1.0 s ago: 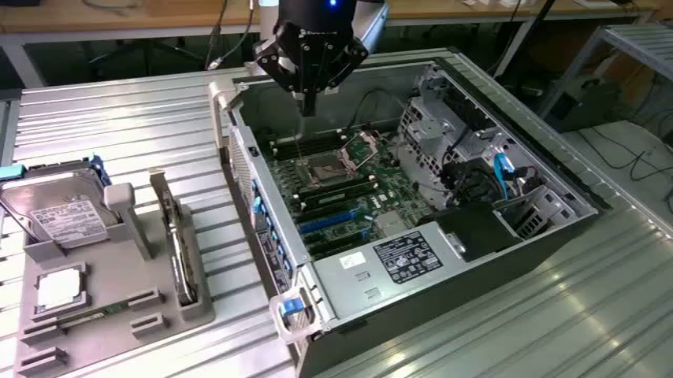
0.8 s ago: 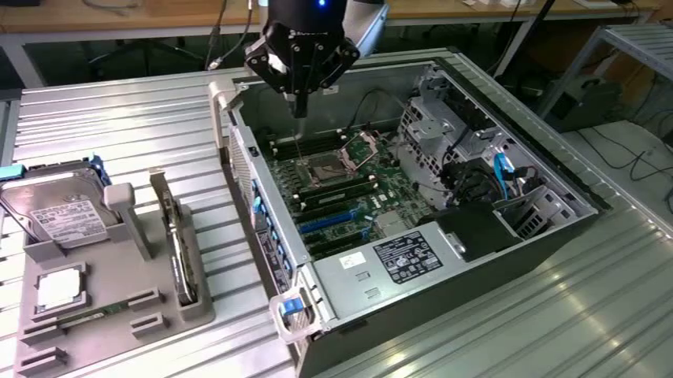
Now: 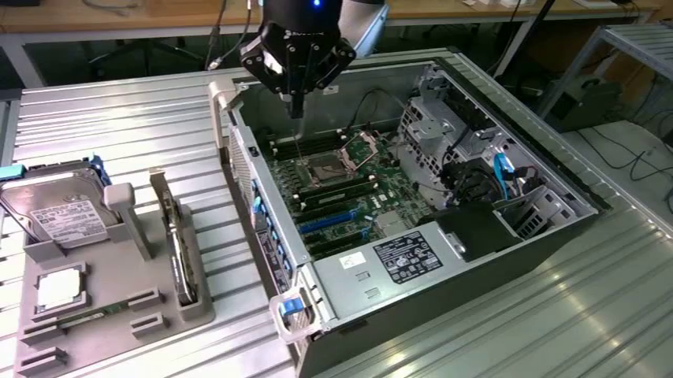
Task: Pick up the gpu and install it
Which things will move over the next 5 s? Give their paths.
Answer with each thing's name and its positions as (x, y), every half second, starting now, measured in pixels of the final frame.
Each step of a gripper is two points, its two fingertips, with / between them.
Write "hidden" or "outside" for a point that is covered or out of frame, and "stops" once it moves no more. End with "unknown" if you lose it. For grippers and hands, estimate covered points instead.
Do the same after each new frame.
gripper: (295, 114)/(294, 114) (289, 115)/(288, 115) (284, 115)/(284, 115) (279, 116)/(279, 116) (275, 117)/(275, 117) (271, 118)/(271, 118) (266, 118)/(265, 119) (262, 119)/(262, 119) (258, 120)/(258, 120) (254, 120)/(254, 121) (250, 121)/(249, 121)

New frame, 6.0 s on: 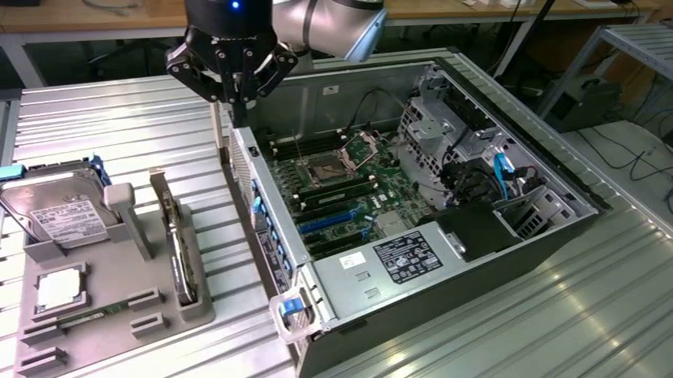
gripper: (241, 123)/(240, 123) (237, 123)/(237, 123) (232, 124)/(231, 124) (224, 126)/(224, 126) (214, 127)/(213, 127) (195, 130)/(195, 130) (182, 133)/(181, 133) (169, 135)/(169, 135) (156, 137)/(156, 137) (144, 139)/(143, 139) (143, 139)/(142, 140)

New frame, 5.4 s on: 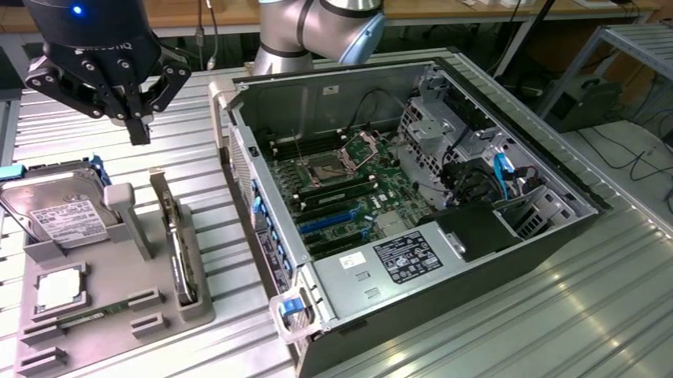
gripper: (143, 139)/(142, 140) (143, 139)/(142, 140) (154, 138)/(130, 141) (163, 138)/(118, 146) (165, 148)/(118, 156) (167, 161)/(120, 170) (169, 169)/(123, 179) (171, 179)/(127, 189) (176, 188)/(132, 198) (179, 191)/(136, 202) (183, 196)/(141, 207)

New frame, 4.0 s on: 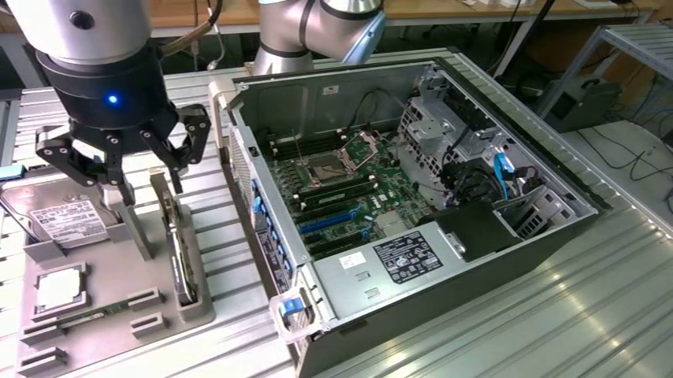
gripper: (176, 188)/(132, 198) (179, 191)/(136, 202) (183, 196)/(141, 207) (186, 208)/(145, 220) (188, 213)/(147, 224) (189, 218)/(150, 230) (190, 223)/(152, 234) (192, 227)/(154, 239) (193, 233)/(156, 245) (195, 238)/(157, 249) (196, 243)/(160, 254)

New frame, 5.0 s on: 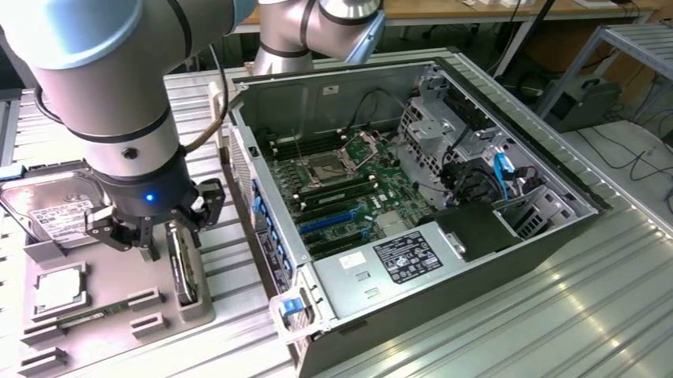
gripper: (196, 243)/(160, 254) (197, 246)/(162, 257) (198, 249)/(163, 261) (198, 250)/(163, 261) (199, 250)/(163, 261) (199, 251)/(164, 262) (197, 252)/(166, 262) (193, 254)/(171, 261) stops

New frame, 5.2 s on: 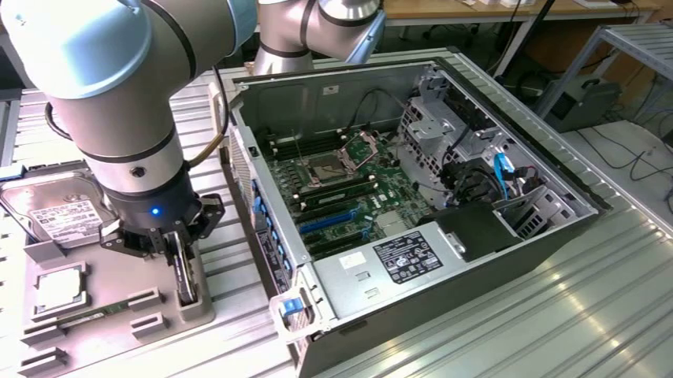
graphics card: (178, 245) (177, 243) (176, 241) (176, 240) (173, 234) (171, 229) (169, 224) (167, 219) (164, 212) (162, 205) (159, 199)
gripper: (189, 255)/(175, 260) (189, 255)/(175, 260) (188, 252)/(174, 256) (186, 247)/(172, 252) (185, 242)/(170, 247) (183, 237)/(168, 242) (181, 232)/(166, 237) (179, 227)/(163, 232) (177, 220)/(160, 225) (174, 212)/(157, 217) (172, 205)/(154, 209)

